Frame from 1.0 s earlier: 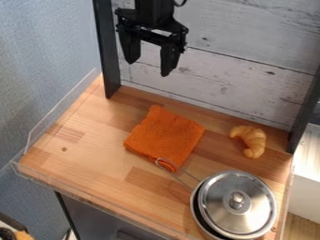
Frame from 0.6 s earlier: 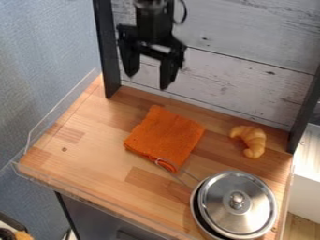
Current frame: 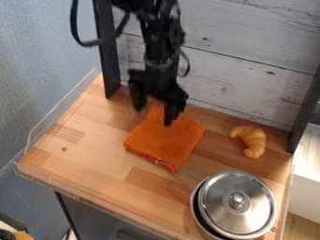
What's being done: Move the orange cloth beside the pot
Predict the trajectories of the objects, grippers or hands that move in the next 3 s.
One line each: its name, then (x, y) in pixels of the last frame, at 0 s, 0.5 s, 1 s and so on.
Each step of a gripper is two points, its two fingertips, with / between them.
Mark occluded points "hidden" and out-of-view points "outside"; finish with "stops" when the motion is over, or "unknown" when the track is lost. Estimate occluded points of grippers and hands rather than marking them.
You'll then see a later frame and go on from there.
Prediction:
orange cloth: (165, 138) (164, 138) (161, 140) (151, 146) (138, 158) (125, 170) (117, 177)
black robot gripper: (138, 111)/(167, 126) (143, 128)/(169, 142) (139, 131)/(164, 145) (129, 139)/(154, 153) (113, 152)/(140, 167) (97, 166)/(125, 181) (88, 174)/(117, 190)

